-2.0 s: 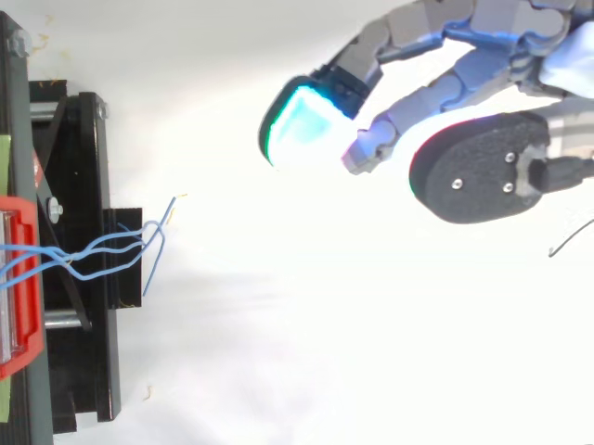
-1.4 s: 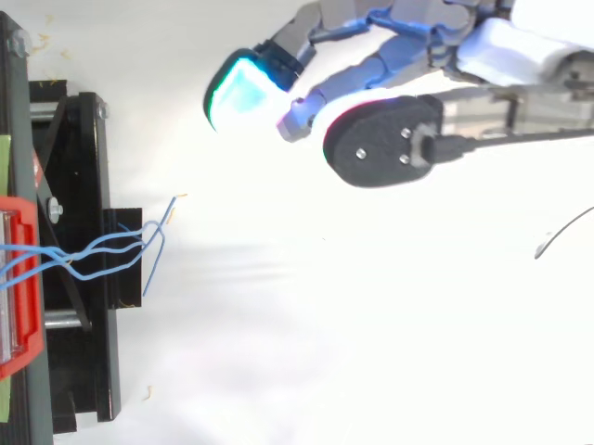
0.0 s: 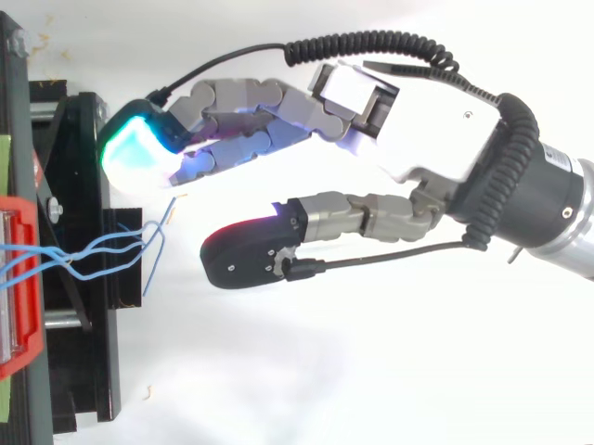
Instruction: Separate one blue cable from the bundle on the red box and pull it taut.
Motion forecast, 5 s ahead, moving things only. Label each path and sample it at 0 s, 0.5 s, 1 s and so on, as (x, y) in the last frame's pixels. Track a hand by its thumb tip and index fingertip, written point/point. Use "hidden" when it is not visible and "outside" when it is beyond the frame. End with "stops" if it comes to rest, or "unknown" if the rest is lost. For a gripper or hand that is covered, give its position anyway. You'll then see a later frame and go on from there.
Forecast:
blue cable: (82, 252) (82, 252) (82, 252) (82, 252) (82, 253) (82, 265) (83, 293) (84, 297) (90, 297) (100, 291) (99, 289)
blue cable: (100, 241) (100, 241) (100, 241) (100, 241) (100, 243) (101, 257) (103, 285) (105, 290) (111, 289) (118, 281) (113, 284)
blue cable: (97, 273) (97, 273) (97, 273) (97, 273) (97, 273) (97, 281) (96, 306) (97, 311) (102, 312) (111, 306) (109, 304)
robot hand with glowing fingertips: (198, 246)/(128, 185) (247, 241)/(186, 193) (272, 239)/(220, 200) (204, 245)/(160, 204) (142, 261)/(93, 223) (104, 294)/(65, 262) (102, 340)/(68, 305) (104, 337)/(74, 313) (108, 322)/(83, 318) (121, 311)/(102, 308) (116, 313)/(98, 314)

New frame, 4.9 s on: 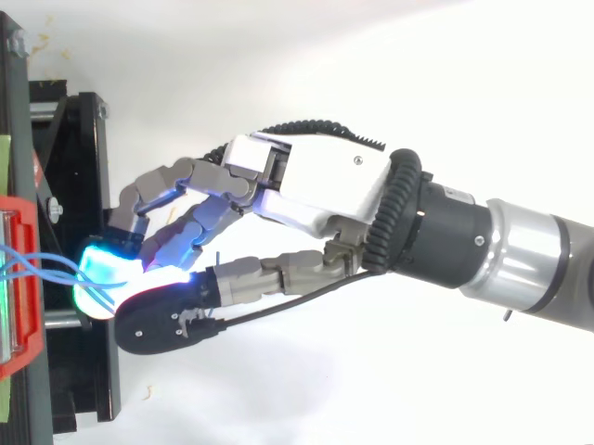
blue cable: (97, 289) (105, 289) (109, 282) (110, 277) (113, 277) (115, 276) (113, 272) (111, 266) (115, 266) (116, 246) (116, 238)
blue cable: (113, 284) (112, 285) (109, 279) (109, 270) (110, 267) (111, 269) (110, 269) (110, 266) (113, 269) (122, 251) (124, 266)
blue cable: (108, 304) (114, 303) (115, 295) (117, 289) (120, 291) (121, 298) (121, 307) (121, 306) (122, 293) (124, 286) (122, 282)
robot hand with glowing fingertips: (115, 312)/(96, 313) (122, 316)/(106, 317) (122, 303)/(109, 309) (124, 296)/(112, 300) (132, 306)/(114, 297) (137, 311)/(113, 297) (137, 297)/(116, 297) (139, 288)/(122, 296) (155, 310)/(125, 291) (171, 263)/(148, 267) (174, 252)/(164, 260)

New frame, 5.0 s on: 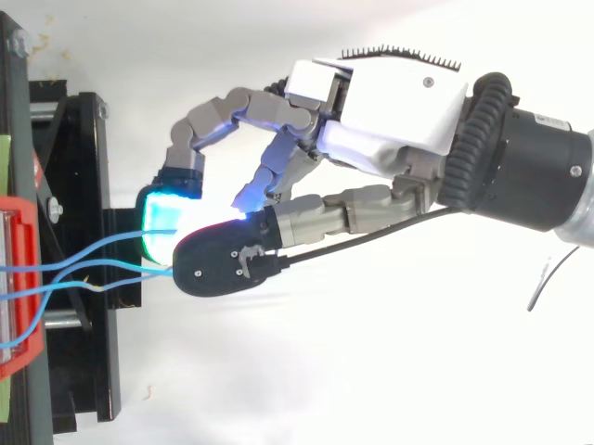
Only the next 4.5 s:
blue cable: (116, 238) (116, 241) (116, 248) (117, 253) (116, 258) (115, 263) (114, 277) (113, 296) (112, 308) (112, 308)
blue cable: (124, 266) (124, 261) (128, 275) (133, 280) (132, 284) (127, 288) (124, 291) (121, 295) stops
blue cable: (122, 282) (119, 273) (124, 299) (126, 302) (122, 300) (114, 295) stops
robot hand with glowing fingertips: (174, 252)/(164, 260) (175, 257)/(166, 261) (188, 259)/(177, 269) (202, 279)/(193, 272) (211, 290)/(201, 276) (215, 294)/(203, 279) (218, 312)/(203, 297) (221, 340)/(201, 323) (222, 356)/(199, 339) (222, 355)/(198, 338)

